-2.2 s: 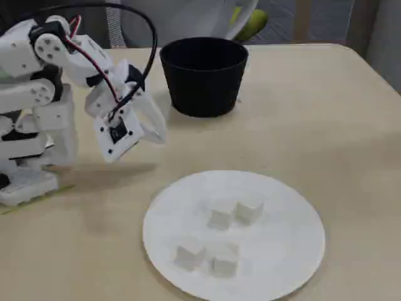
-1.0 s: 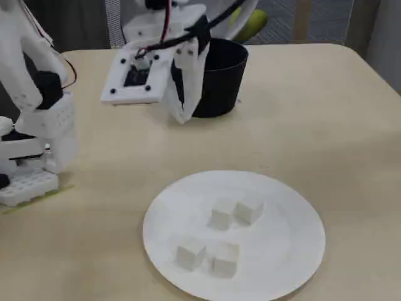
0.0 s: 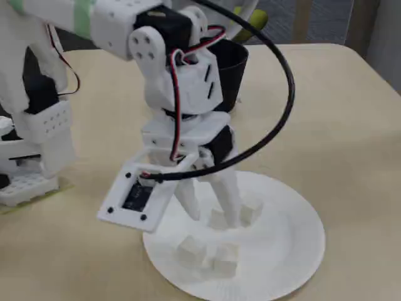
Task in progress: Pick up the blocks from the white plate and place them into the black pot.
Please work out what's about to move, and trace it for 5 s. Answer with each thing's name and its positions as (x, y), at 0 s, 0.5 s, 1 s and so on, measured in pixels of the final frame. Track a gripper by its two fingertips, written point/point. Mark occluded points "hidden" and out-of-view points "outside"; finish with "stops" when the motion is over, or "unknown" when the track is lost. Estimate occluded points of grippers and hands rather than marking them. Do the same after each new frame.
white cube block: (226, 259) (226, 259) (226, 259) (231, 183) (236, 107) (242, 31) hidden hidden hidden hidden hidden
gripper: (200, 223)/(229, 230) (214, 240)/(248, 246) (217, 258)/(253, 267) (229, 264)/(248, 268) (248, 243)/(265, 244) (245, 44)/(256, 35) (209, 34)/(215, 24) (207, 55)/(223, 31) (218, 77)/(218, 77) (194, 173)/(194, 173) (168, 220)/(203, 250)

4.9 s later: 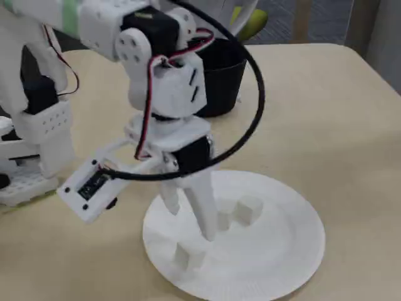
white cube block: (190, 253) (190, 253) (206, 246) (244, 148) hidden hidden hidden hidden hidden hidden hidden
gripper: (176, 216)/(207, 240) (172, 235)/(209, 263) (179, 252)/(190, 262) (270, 168)/(285, 163) (215, 18)/(220, 7) (206, 32)/(211, 21) (212, 36)/(220, 18) (223, 101)/(223, 101) (201, 157)/(201, 157) (174, 185)/(205, 200) (191, 194)/(235, 211)

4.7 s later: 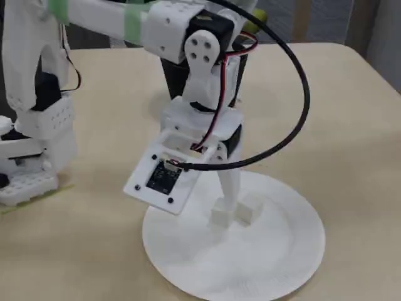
white cube block: (223, 213) (223, 213) (222, 212) (236, 179) (258, 79) hidden hidden hidden hidden hidden hidden
gripper: (180, 193)/(216, 209) (189, 196)/(232, 213) (200, 207)/(232, 219) (214, 207)/(228, 212) (256, 93)/(269, 85) (202, 25)/(207, 14) (208, 41)/(219, 18) (231, 92)/(231, 92) (229, 151)/(229, 151) (247, 176)/(247, 176) (242, 194)/(282, 188)

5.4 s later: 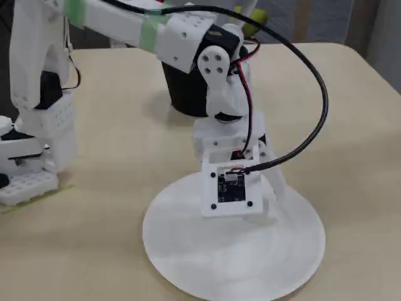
white cube block: (256, 211) (256, 211) hidden (284, 50) hidden hidden hidden hidden hidden hidden hidden
gripper: (235, 208)/(279, 205) (238, 215)/(258, 215) (269, 190)/(284, 185) (243, 18)/(248, 5) (199, 40)/(203, 29) (201, 43)/(212, 8) (214, 45)/(214, 45) (175, 102)/(175, 102) (161, 145)/(161, 145) stops

